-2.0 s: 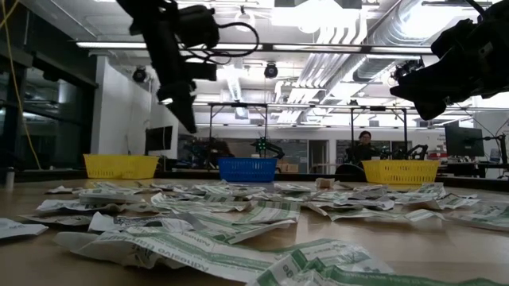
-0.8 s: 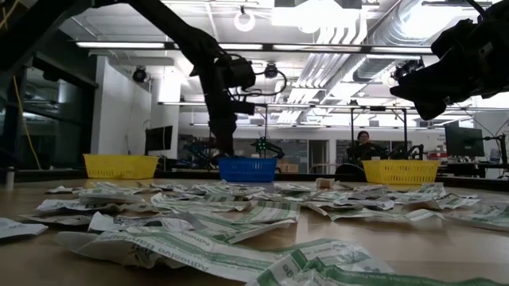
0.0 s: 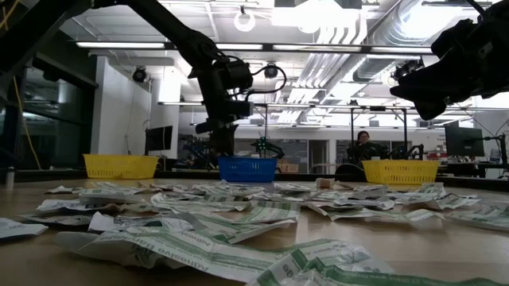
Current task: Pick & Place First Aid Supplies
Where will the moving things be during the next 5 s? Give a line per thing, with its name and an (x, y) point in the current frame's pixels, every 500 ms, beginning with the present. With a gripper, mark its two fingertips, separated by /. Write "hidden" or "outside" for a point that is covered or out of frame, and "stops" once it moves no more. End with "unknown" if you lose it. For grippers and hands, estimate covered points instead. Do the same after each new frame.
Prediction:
small adhesive bandage: (146, 187) (146, 187) (146, 187) (146, 187) (146, 187) (146, 187) (146, 187) (146, 187) (146, 187) (175, 167) (213, 141)
robot's left gripper: (232, 146)/(232, 146) (232, 145)/(232, 145) (235, 145)/(232, 147) (217, 127)/(215, 128) (167, 125)/(159, 123) (149, 152)/(136, 153) (149, 162)/(136, 163) (150, 170)/(137, 172) (146, 175)/(141, 176) (169, 159)/(169, 159) (220, 125)/(220, 125)

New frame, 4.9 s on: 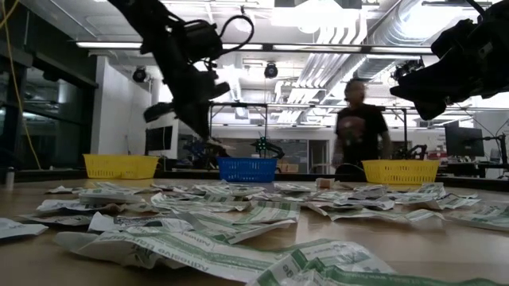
robot's left gripper: (211, 129)/(211, 129) (242, 132)/(242, 132) (240, 147)/(240, 147) (244, 146)/(239, 149) (231, 134)/(225, 136) (195, 109)/(191, 103) (159, 94)/(158, 80) (117, 139)/(126, 126) (97, 163)/(109, 153) (103, 174)/(115, 164) (101, 175)/(112, 165)

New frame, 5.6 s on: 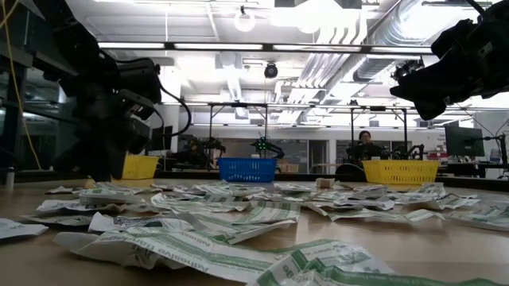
long green and white bandage packet: (116, 188) (142, 165) (168, 142) (196, 125) (232, 137) (250, 151) hidden hidden hidden hidden hidden
robot's left gripper: (103, 180)/(113, 171) (109, 174)/(109, 174) (140, 119)/(140, 119) (184, 102)/(184, 102) (228, 114)/(228, 114) (239, 134)/(239, 134) (231, 142)/(234, 139) (220, 130)/(225, 124) (205, 132)/(207, 122) (204, 151)/(205, 141) (178, 165)/(179, 159)

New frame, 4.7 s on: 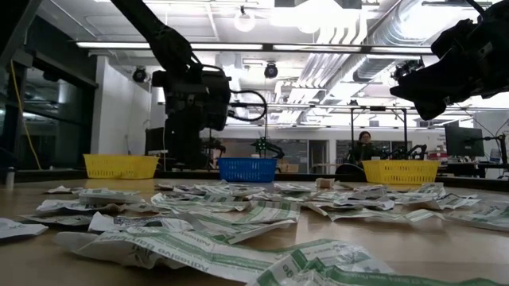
crumpled white wipe packet: (172, 188) (172, 188) (172, 188) (172, 188) (171, 188) (167, 186) (158, 179) (149, 167) (139, 155) (132, 145) hidden
robot's left gripper: (193, 157)/(195, 148) (185, 166)/(187, 160) (192, 171)/(192, 165) (192, 178)/(191, 171) (182, 179)/(180, 172) (175, 178)/(175, 178) (171, 151)/(171, 151) (170, 128)/(170, 128) (149, 126)/(149, 126) (136, 132)/(136, 132) (130, 138)/(135, 139)

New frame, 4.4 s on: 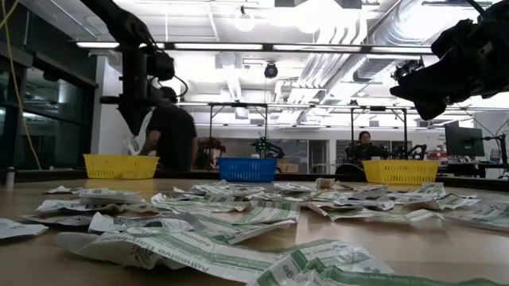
flat white wipe packet: (64, 190) (64, 190) (64, 190) (64, 190) (64, 190) (64, 190) (64, 190) (64, 190) (70, 189) (68, 189) (126, 143)
robot's left gripper: (136, 128)/(136, 128) (132, 139)/(136, 139) (157, 130)/(162, 128) (138, 128)/(141, 125) (90, 152)/(93, 150) (66, 153)/(70, 153) (66, 161)/(70, 162) (56, 174)/(61, 174) (47, 184)/(50, 185) (63, 173)/(63, 173) (114, 130)/(114, 130)

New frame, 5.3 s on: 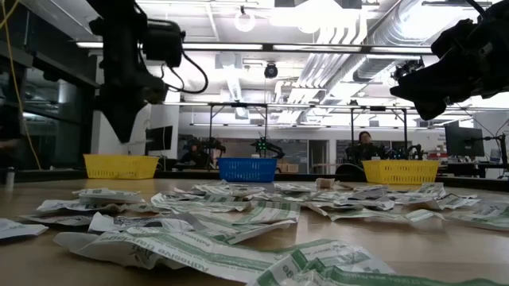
robot's left gripper: (126, 132)/(126, 132) (131, 135)/(131, 135) (127, 135)/(127, 135) (124, 142)/(124, 142) (125, 141)/(128, 142) (133, 138)/(141, 138) (147, 128)/(152, 126) (184, 138)/(189, 135) (211, 146)/(216, 144) (222, 160)/(226, 159) (222, 163)/(227, 162)

